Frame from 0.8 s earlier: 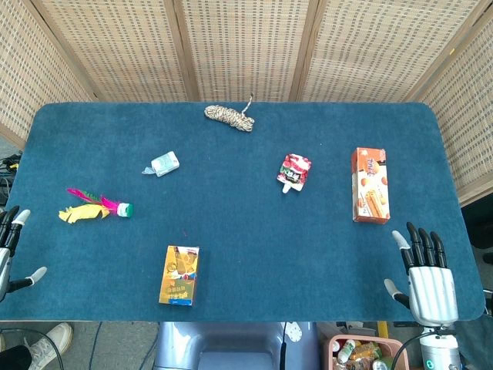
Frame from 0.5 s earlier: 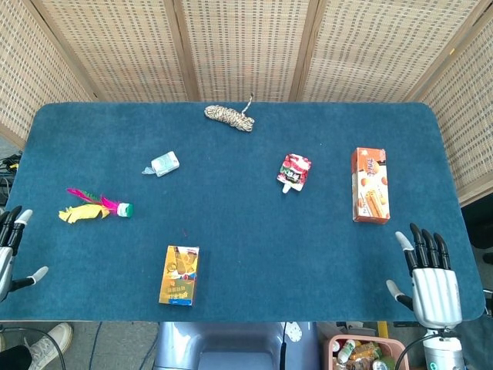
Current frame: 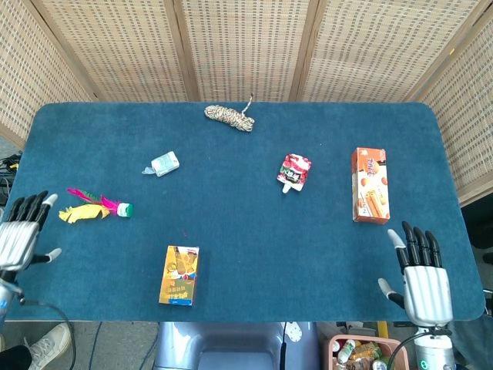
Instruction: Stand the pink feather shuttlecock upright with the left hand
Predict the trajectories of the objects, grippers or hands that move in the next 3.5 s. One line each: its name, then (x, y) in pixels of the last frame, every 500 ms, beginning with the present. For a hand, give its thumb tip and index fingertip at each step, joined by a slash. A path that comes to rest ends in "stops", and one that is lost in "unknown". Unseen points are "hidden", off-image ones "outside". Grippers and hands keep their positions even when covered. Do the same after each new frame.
pink feather shuttlecock: (97, 207) (97, 207) (97, 207) (97, 207) (96, 197) (112, 183) (138, 184) (150, 189)
left hand: (59, 251)/(55, 196) (67, 215)/(70, 184) (76, 202)/(79, 183) (78, 200)/(80, 189) (78, 187)/(80, 179) (94, 170)/(98, 162) (125, 169)/(129, 162) (136, 187)/(143, 176)

